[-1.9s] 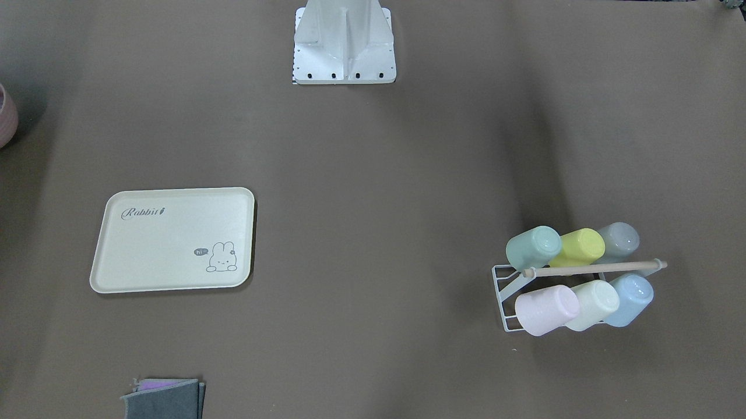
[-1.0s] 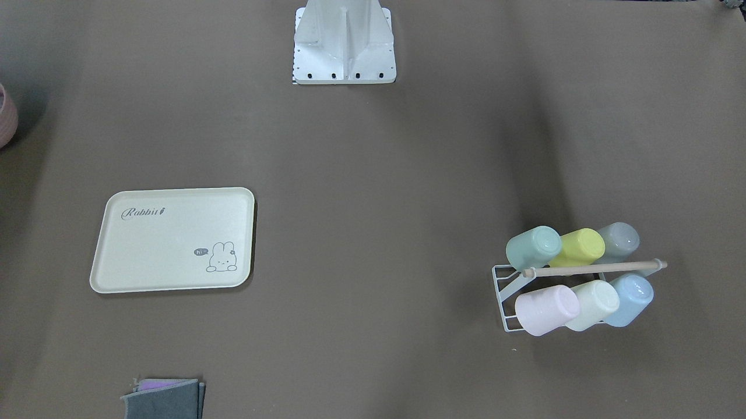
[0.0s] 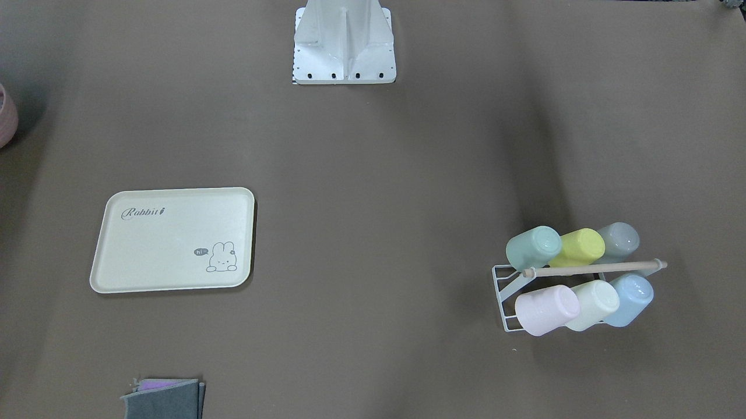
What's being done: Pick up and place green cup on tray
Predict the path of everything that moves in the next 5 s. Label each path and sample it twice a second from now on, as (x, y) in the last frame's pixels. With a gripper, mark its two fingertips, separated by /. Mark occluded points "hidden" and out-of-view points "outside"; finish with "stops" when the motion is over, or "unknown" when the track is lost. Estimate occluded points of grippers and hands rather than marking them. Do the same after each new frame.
robot's left gripper: outside outside outside outside (708, 127)/(664, 136) (588, 127)/(537, 124) (540, 136)/(488, 116) (515, 158)/(485, 133) (507, 168)/(509, 153) (506, 184)/(530, 172) (519, 208)/(548, 192)
robot's right gripper: outside outside outside outside outside outside outside outside (51, 216)/(6, 223) (94, 245)/(51, 252) (105, 248)/(63, 256)

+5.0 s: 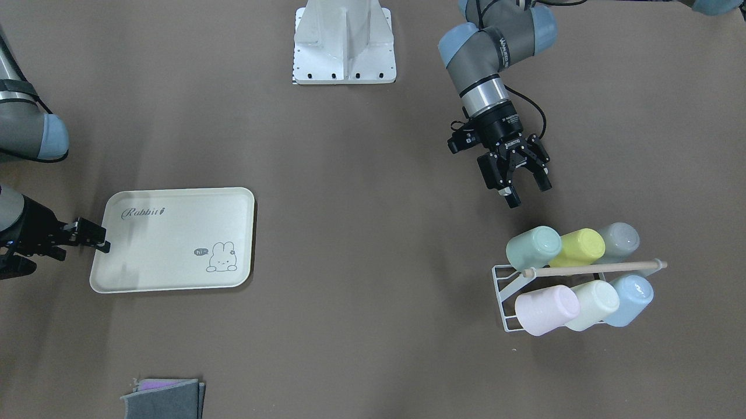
white rabbit tray: (173, 240) (173, 240) (173, 240) (173, 239) (175, 237) (177, 235) (186, 236) (203, 239) (243, 238) (303, 231) (335, 214)
green cup: (533, 248) (533, 248) (533, 248) (533, 248) (533, 248) (533, 248) (534, 248) (537, 249) (541, 250) (544, 252) (550, 254)
robot's left gripper: (518, 207)/(546, 191) (512, 213)/(546, 196) (506, 223)/(542, 206) (505, 229)/(541, 212) (508, 239)/(543, 222) (512, 256)/(548, 237) (523, 270)/(559, 251) (527, 273)/(563, 254) (527, 273)/(562, 255) (542, 276)/(570, 262) (549, 277)/(579, 264)
robot's right gripper: (104, 248)/(62, 256) (104, 251)/(65, 259) (104, 252)/(73, 259) (105, 253)/(83, 257) (105, 253)/(89, 256) (99, 255)/(97, 255) (103, 256)/(101, 256) (116, 257)/(114, 257) (171, 247)/(169, 247) (249, 231)/(247, 231) (277, 214)/(275, 214)

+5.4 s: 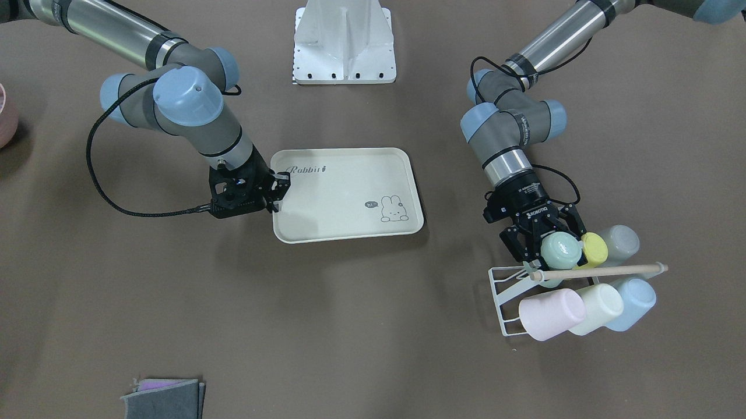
white rabbit tray: (346, 196) (345, 198) (346, 202) (347, 208) (347, 211) stops
green cup: (556, 256) (554, 257) (550, 254) (547, 251) (548, 247) (558, 240) (568, 234) (523, 236) (474, 238) (430, 229) (391, 206)
robot's left gripper: (552, 279)/(582, 266) (550, 281)/(580, 268) (540, 276)/(570, 264) (541, 273)/(570, 262) (537, 269)/(568, 258) (537, 263)/(569, 253) (563, 254)/(599, 245) (547, 233)/(584, 236) (489, 254)/(494, 257) (427, 262)/(411, 248) (365, 219)/(346, 197)
robot's right gripper: (274, 209)/(272, 209) (274, 213)/(272, 214) (277, 219)/(275, 220) (276, 223)/(274, 223) (274, 225)/(272, 225) (276, 226)/(269, 226) (276, 230)/(239, 232) (205, 244)/(157, 249) (67, 245)/(8, 257) outside outside

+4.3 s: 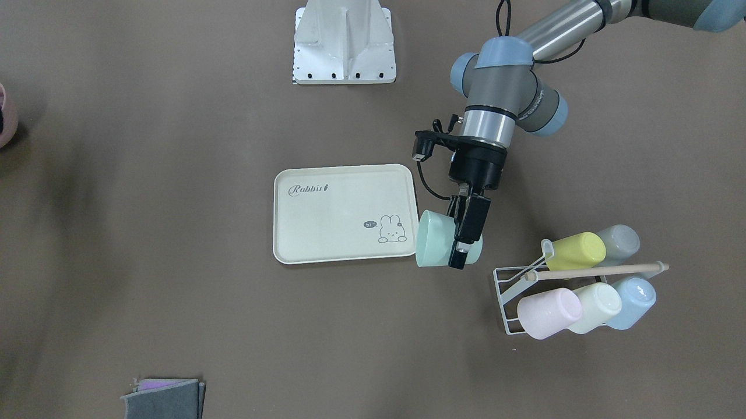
green cup: (448, 240) (409, 216) (370, 193) (351, 185) (349, 193) (346, 200) stops
robot's left gripper: (455, 267)/(446, 261) (390, 239)/(371, 219) (352, 205)/(333, 182) (350, 206)/(333, 184) (344, 219)/(325, 198) (347, 224)/(328, 205) stops

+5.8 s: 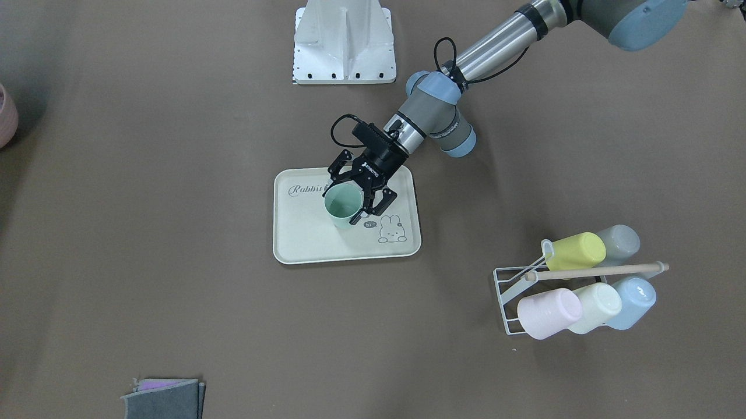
robot's left gripper: (349, 222)/(324, 197) (367, 217)/(338, 188) (374, 207)/(345, 178) (362, 188)/(333, 155) (333, 164)/(298, 132) (501, 231)/(439, 206) (745, 244)/(678, 235) outside outside outside outside

